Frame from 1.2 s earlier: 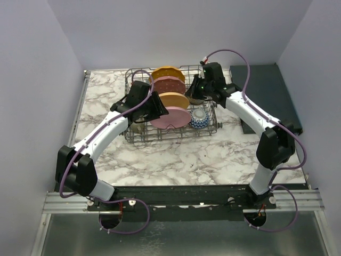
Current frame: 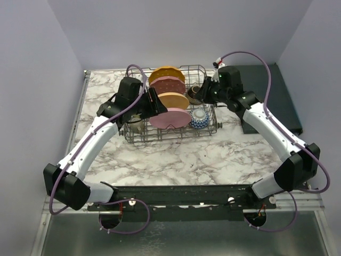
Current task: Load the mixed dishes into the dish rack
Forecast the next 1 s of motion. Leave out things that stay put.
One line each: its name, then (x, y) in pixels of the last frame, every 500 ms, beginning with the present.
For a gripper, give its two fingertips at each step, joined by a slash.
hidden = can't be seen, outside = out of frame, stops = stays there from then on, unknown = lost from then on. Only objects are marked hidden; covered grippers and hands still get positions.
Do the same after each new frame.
robot's left gripper: (157, 112)/(166, 109) (148, 118)/(161, 117) (136, 128)/(153, 129)
robot's right gripper: (194, 96)/(197, 97) (201, 110)/(216, 109) (210, 119)/(226, 117)

